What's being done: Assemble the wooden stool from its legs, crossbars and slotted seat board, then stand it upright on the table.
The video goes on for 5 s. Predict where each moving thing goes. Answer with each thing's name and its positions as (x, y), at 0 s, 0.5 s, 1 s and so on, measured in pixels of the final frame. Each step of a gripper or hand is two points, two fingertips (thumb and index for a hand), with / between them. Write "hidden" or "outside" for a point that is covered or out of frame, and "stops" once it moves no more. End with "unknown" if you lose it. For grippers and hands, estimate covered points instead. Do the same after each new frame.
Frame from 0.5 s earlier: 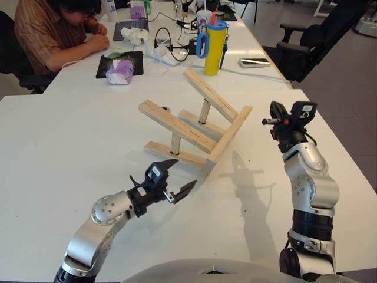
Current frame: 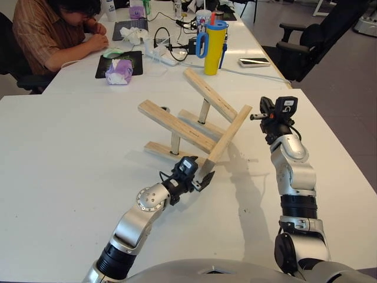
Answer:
wooden stool: (198, 126) (185, 105) (171, 84) (155, 82) (138, 84) (135, 81) (129, 78) (120, 72) (112, 68) stops
left gripper: (198, 157)/(214, 172) (181, 118)/(188, 131) (163, 79)/(161, 91) (128, 73)/(131, 87) (90, 75)/(100, 92) (130, 105)/(145, 116) (149, 117)/(167, 124) (135, 102)/(155, 106) (125, 88)/(146, 89) (130, 75)/(152, 75) (135, 82)/(156, 82)
right gripper: (262, 97)/(266, 98) (268, 100)/(272, 101) (274, 103)/(278, 104) (271, 102)/(274, 104) (265, 101)/(269, 103) (257, 106)/(261, 107) (250, 107)/(254, 108) (245, 100)/(249, 102) (239, 94)/(243, 96) (234, 87)/(238, 89) (227, 86)/(231, 87)
human hand on the left: (105, 38)/(108, 45) (105, 39)/(108, 45) (104, 39)/(107, 45) (101, 38)/(105, 44) (98, 37)/(101, 42) (94, 37)/(98, 43) (91, 38)/(95, 44) (89, 38)/(93, 44) stops

